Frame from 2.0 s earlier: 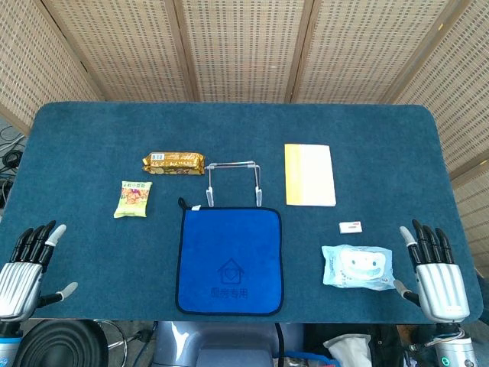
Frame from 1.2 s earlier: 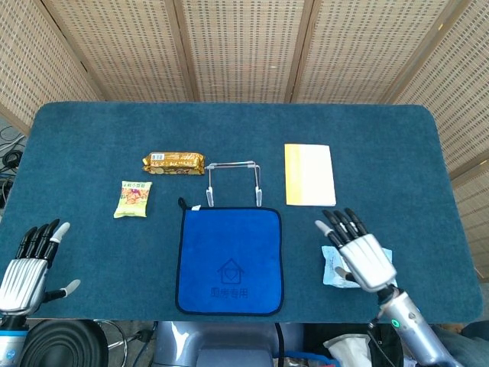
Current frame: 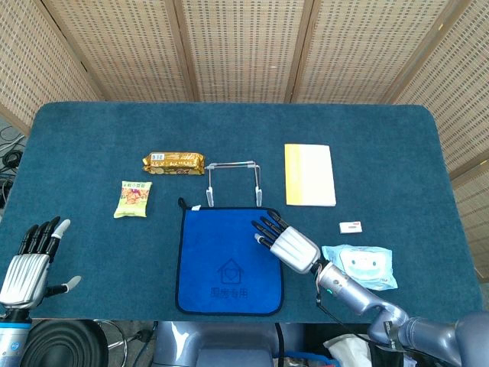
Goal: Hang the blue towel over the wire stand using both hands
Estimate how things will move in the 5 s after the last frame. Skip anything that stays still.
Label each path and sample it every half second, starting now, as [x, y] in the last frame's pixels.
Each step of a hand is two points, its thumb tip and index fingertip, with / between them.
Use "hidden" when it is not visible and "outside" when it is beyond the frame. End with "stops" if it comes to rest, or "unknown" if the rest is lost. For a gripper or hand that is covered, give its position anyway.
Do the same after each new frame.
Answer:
left robot hand: [79, 278]/[69, 221] [80, 278]/[70, 221] [80, 278]/[70, 221] [80, 278]/[70, 221] [80, 278]/[70, 221] [80, 278]/[70, 221] [99, 271]/[101, 216] [136, 256]/[167, 227] [162, 260]/[191, 237] [177, 261]/[206, 239] [185, 261]/[211, 239]
right robot hand: [274, 254]/[256, 236] [276, 255]/[260, 239] [270, 256]/[254, 240] [265, 254]/[249, 238] [262, 252]/[249, 239] [261, 252]/[253, 245] [259, 252]/[253, 247] [259, 248]/[253, 243] stops

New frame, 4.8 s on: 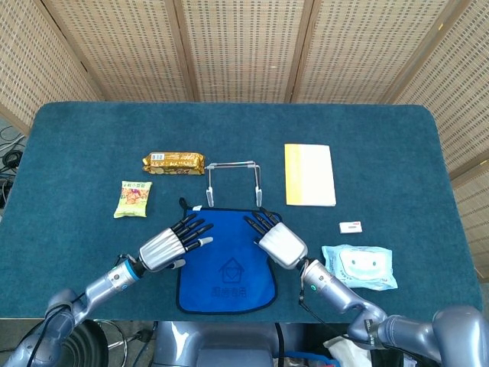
blue towel: [228, 261] [228, 260] [229, 260] [230, 260] [231, 260] [231, 257] [231, 244] [230, 227] [230, 202] [228, 176] [230, 166]
left robot hand: [184, 262]/[212, 239] [185, 260]/[211, 239] [189, 259]/[213, 241] [194, 255]/[212, 243] [197, 253]/[209, 246] [197, 248]/[204, 245] [192, 234]/[197, 230] [188, 215]/[193, 209] [191, 185]/[196, 180] [193, 158]/[199, 151] [189, 151]/[193, 144]
right robot hand: [261, 247]/[255, 242] [263, 246]/[256, 242] [264, 247]/[258, 242] [265, 247]/[259, 242] [266, 247]/[260, 242] [266, 245]/[260, 239] [268, 236]/[261, 229] [270, 219]/[264, 210] [270, 194]/[264, 186] [265, 164]/[259, 154] [270, 153]/[265, 143]

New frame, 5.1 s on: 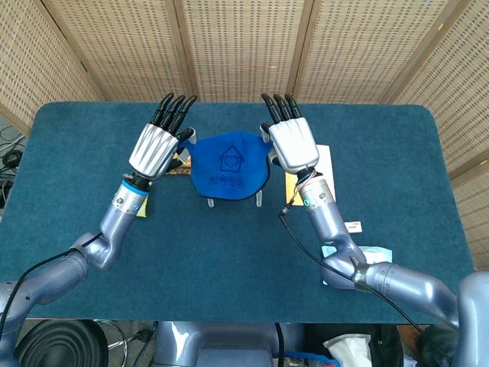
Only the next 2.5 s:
blue towel: [230, 164] [227, 175] [228, 180] [234, 182] stops
left robot hand: [188, 150]/[192, 143] [183, 160]/[187, 154] [182, 168]/[185, 161] [185, 172]/[192, 137] [177, 177]/[183, 127] [141, 192]/[134, 138]
right robot hand: [270, 151]/[266, 141] [272, 163]/[268, 156] [274, 172]/[270, 165] [276, 177]/[263, 141] [284, 178]/[272, 131] [325, 190]/[319, 135]

